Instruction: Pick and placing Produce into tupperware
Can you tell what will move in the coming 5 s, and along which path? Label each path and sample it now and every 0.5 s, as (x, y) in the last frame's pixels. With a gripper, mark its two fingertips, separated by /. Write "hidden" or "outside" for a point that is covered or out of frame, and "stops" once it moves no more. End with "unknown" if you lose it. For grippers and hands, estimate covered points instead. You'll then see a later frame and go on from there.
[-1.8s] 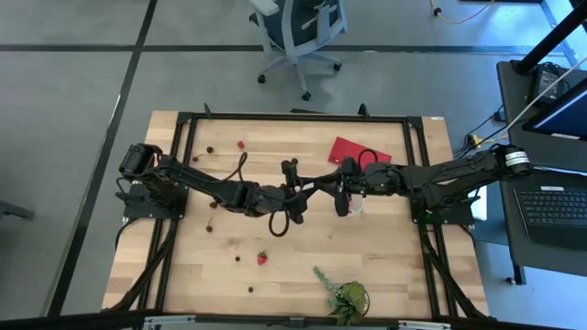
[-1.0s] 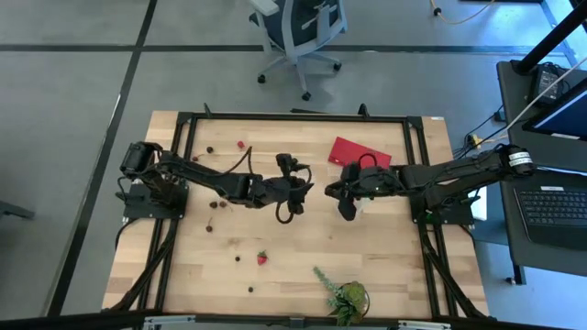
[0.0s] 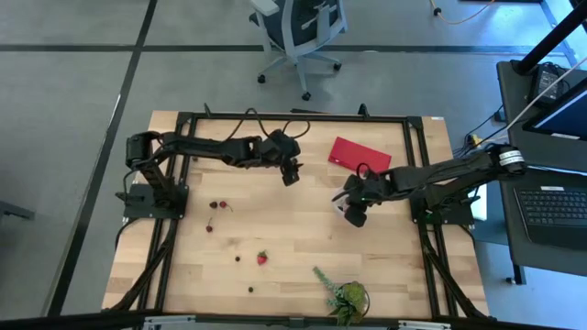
robot's left gripper: (297, 148)/(302, 162) (293, 146)/(299, 159) (291, 153)/(298, 163) (292, 158)/(299, 168) (291, 160)/(297, 168) (293, 163)/(296, 168) (294, 162)/(295, 168) (297, 174)/(298, 180) (300, 180)/(301, 186) (303, 183)/(304, 189) (309, 182)/(310, 188)
robot's right gripper: (347, 204)/(350, 199) (345, 205)/(349, 197) (336, 200)/(339, 191) (337, 200)/(339, 191) (337, 200)/(340, 191) (337, 200)/(340, 191) (332, 190)/(336, 181) (317, 188)/(321, 178) (311, 194)/(317, 176) (302, 190)/(310, 173) (301, 191)/(308, 174)

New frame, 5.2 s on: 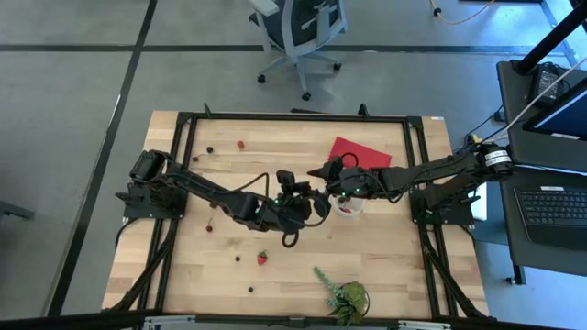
robot's left gripper: (309, 181)/(311, 188) (309, 179)/(310, 185) (308, 179)/(310, 186) (301, 173)/(305, 188) (275, 176)/(281, 192) (272, 188)/(277, 204) (268, 202)/(272, 218) (265, 230)/(265, 247) (265, 247)/(267, 263) (262, 248)/(265, 264) (261, 250)/(264, 262)
robot's right gripper: (300, 190)/(308, 174) (302, 187)/(305, 181) (303, 187)/(305, 181) (307, 186)/(310, 180) (335, 191)/(337, 185) (344, 199)/(347, 194) (345, 205)/(349, 198) (342, 208)/(349, 196) stops

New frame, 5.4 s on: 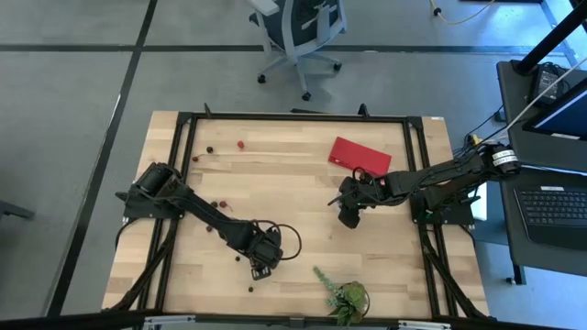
red strawberry: hidden hidden hidden hidden (303, 191) (305, 190) (307, 189) (309, 189) (324, 195) hidden hidden
robot's left gripper: (260, 251)/(262, 258) (268, 232)/(269, 240) (286, 194)/(286, 202) (298, 186)/(299, 194) (310, 185)/(311, 194) (311, 184)/(312, 193) (311, 184)/(312, 193) (303, 182)/(306, 200) (279, 199)/(282, 218) (268, 220)/(269, 239) (264, 230)/(265, 248)
robot's right gripper: (339, 208)/(346, 195) (335, 207)/(342, 194) (307, 201)/(311, 186) (303, 198)/(307, 183) (302, 197)/(305, 182) (303, 195)/(305, 184) (303, 194)/(304, 185) (304, 194)/(305, 186) (318, 200)/(320, 193) (342, 203)/(345, 196) (348, 203)/(352, 196)

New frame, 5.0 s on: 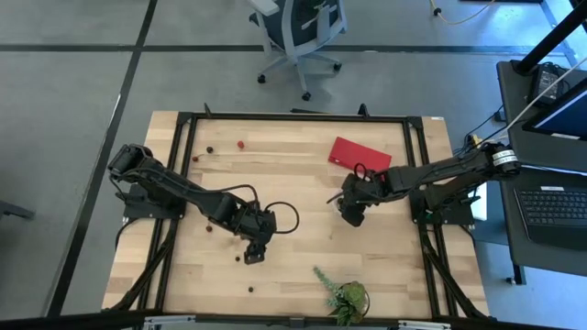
robot's left gripper: (264, 230)/(265, 249) (263, 249)/(263, 268) (256, 270)/(257, 289) (251, 280)/(252, 299) (247, 281)/(249, 296) (245, 282)/(247, 297) (246, 279)/(248, 293) (247, 281)/(248, 287) (249, 280)/(250, 283) (257, 248)/(257, 251) (270, 211)/(271, 214)
robot's right gripper: (348, 203)/(352, 197) (347, 205)/(351, 198) (344, 205)/(349, 197) (343, 205)/(347, 197) (341, 205)/(345, 197) (340, 205)/(345, 197) (340, 205)/(344, 198) (339, 205)/(344, 198) (339, 205)/(344, 198) (328, 201)/(332, 194) (312, 202)/(314, 193)

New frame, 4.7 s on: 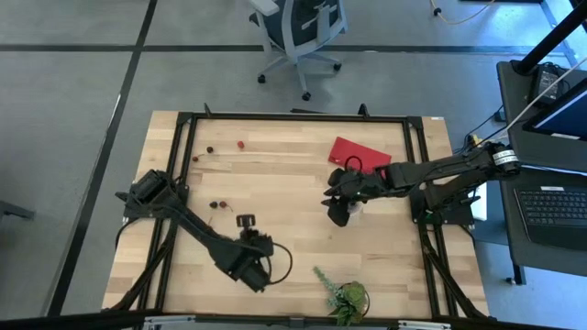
robot's left gripper: (262, 230)/(263, 233) (275, 205)/(276, 208) (290, 194)/(290, 197) (294, 193)/(294, 196) (296, 197)/(296, 200) (295, 194)/(296, 198) (297, 193)/(297, 196) (297, 193)/(297, 196) (299, 189)/(299, 196) (293, 185)/(294, 197) (253, 205)/(257, 219)
robot's right gripper: (322, 204)/(325, 196) (306, 200)/(306, 191) (295, 200)/(295, 191) (295, 201)/(294, 192) (294, 199)/(293, 190) (294, 198)/(293, 189) (294, 198)/(293, 190) (294, 197)/(294, 195) (295, 196)/(295, 194) (303, 196)/(303, 196) (310, 200)/(310, 198)

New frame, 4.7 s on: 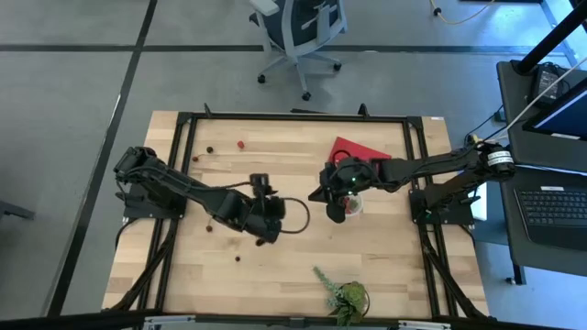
robot's left gripper: (273, 192)/(274, 204) (254, 215)/(257, 229) (252, 216)/(254, 230) (253, 219)/(255, 233) (252, 221)/(254, 233) (254, 225)/(255, 230) (256, 223)/(256, 225) (272, 198)/(272, 201) (288, 187)/(288, 190) (295, 184)/(295, 187) (299, 182)/(299, 185)
robot's right gripper: (309, 200)/(309, 199) (311, 201)/(311, 198) (314, 202)/(314, 199) (314, 202)/(314, 199) (314, 202)/(314, 199) (314, 202)/(314, 199) (314, 202)/(314, 199) (310, 205)/(310, 199) (298, 192)/(300, 179) stops

